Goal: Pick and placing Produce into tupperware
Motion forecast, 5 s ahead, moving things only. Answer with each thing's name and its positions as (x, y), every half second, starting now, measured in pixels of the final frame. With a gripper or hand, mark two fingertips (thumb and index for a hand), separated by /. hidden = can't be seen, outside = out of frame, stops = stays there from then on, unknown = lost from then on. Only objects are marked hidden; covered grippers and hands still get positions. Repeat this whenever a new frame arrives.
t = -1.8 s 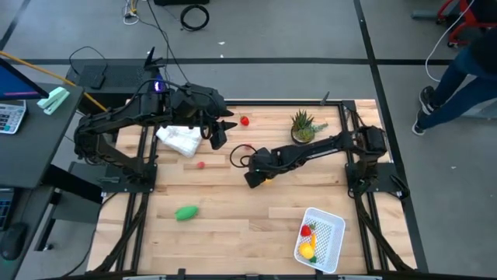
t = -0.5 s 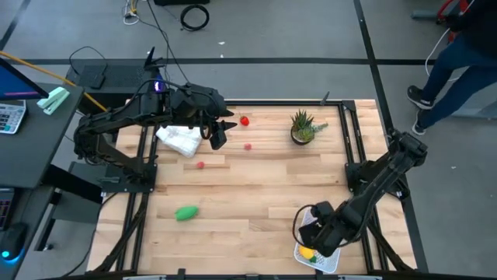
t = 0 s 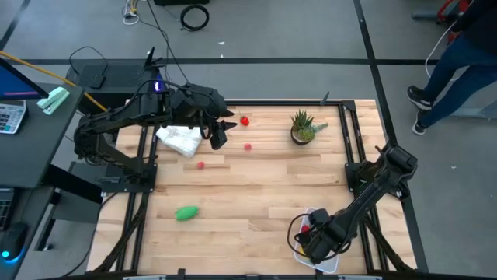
robot's left gripper: (233, 114)/(236, 123) (233, 115)/(236, 123) (223, 119)/(227, 127) (204, 132)/(210, 138) (205, 132)/(211, 138) (207, 129)/(213, 136) (208, 128)/(214, 135) stops
robot's right gripper: (320, 241)/(328, 239) (318, 243)/(327, 240) (311, 238)/(323, 235) (287, 167)/(295, 162) (258, 130)/(265, 124) (238, 118)/(245, 114) (232, 112)/(239, 107) (237, 114)/(245, 110) stops

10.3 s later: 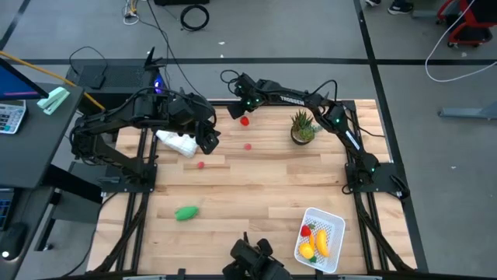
red toy strawberry: (245, 121) (244, 140) (244, 140) (244, 140) (244, 140) (244, 140) (244, 140) (241, 137) (241, 134) (243, 132) hidden
robot's right gripper: (235, 113)/(243, 110) (235, 118)/(241, 116) (233, 114)/(239, 112) (247, 130)/(250, 123) (250, 134)/(253, 128) (252, 136)/(255, 130) (250, 136)/(252, 130) (248, 134)/(248, 133) (246, 135)/(246, 135) (259, 140)/(259, 140) (293, 189)/(293, 189)

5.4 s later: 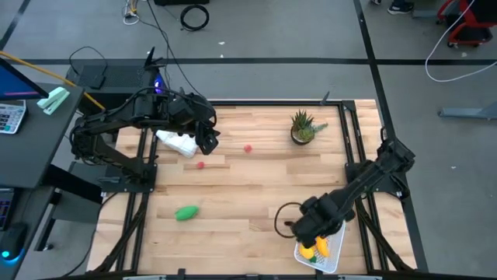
robot's left gripper: (214, 125)/(219, 133) (214, 125)/(219, 133) (214, 125)/(219, 133) (221, 127)/(226, 134) (238, 139)/(243, 146) (244, 147)/(248, 153) (245, 141)/(249, 146) (236, 147)/(240, 153) (204, 156)/(206, 164) (172, 189)/(176, 196) (178, 205)/(180, 217)
robot's right gripper: (325, 231)/(325, 231) (321, 237)/(322, 237) (317, 237)/(323, 233) (287, 201)/(294, 197) (284, 154)/(291, 151) (286, 150)/(293, 147) stops

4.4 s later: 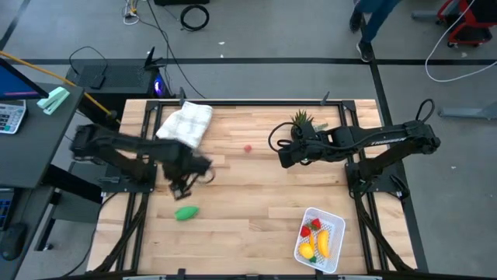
green toy vegetable: (186, 213) (186, 213) hidden hidden hidden (232, 201) (281, 190) (307, 213) (319, 230) (312, 240) (311, 242)
hand on the left: outside outside (454, 6)/(457, 14) (462, 13)/(465, 21) (473, 17)/(476, 25) (471, 2)/(474, 6) outside outside outside outside outside
hand on the right: outside outside (460, 14)/(465, 22) (466, 23)/(469, 31) (474, 36)/(474, 44) outside outside outside outside outside outside
robot's left gripper: (173, 178)/(177, 186) (180, 205)/(182, 217) (181, 206)/(184, 220) (185, 209)/(188, 223) (189, 210)/(192, 219) (227, 200)/(228, 210) (290, 184)/(290, 195) (326, 220)/(324, 231) (323, 231)/(321, 242) (319, 237)/(315, 249) (327, 217)/(323, 231)
robot's right gripper: (286, 148)/(293, 144) (286, 148)/(293, 144) (285, 148)/(293, 144) (285, 148)/(293, 144) (285, 148)/(293, 144) (302, 130)/(309, 127) (319, 119)/(325, 116) (324, 121)/(331, 117) stops

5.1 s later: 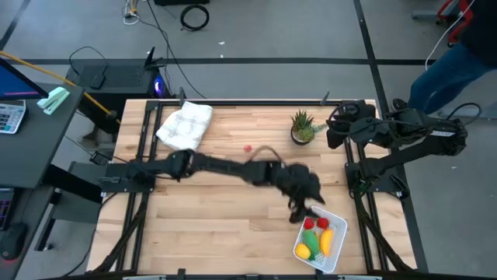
small pink toy raspberry: hidden (200, 165) hidden hidden hidden hidden hidden (182, 172) (182, 171) hidden hidden
robot's left gripper: (325, 204)/(321, 219) (258, 164)/(260, 175) (214, 164)/(214, 173) (193, 168)/(195, 175) (197, 158)/(200, 167) (196, 163)/(199, 170) (195, 163)/(198, 169) (182, 163)/(185, 171) (181, 165)/(185, 175) (176, 169)/(180, 178) (181, 170)/(185, 178)
robot's right gripper: (326, 121)/(333, 117) (324, 128)/(330, 124) (313, 139)/(319, 133) (300, 141)/(306, 135) stops

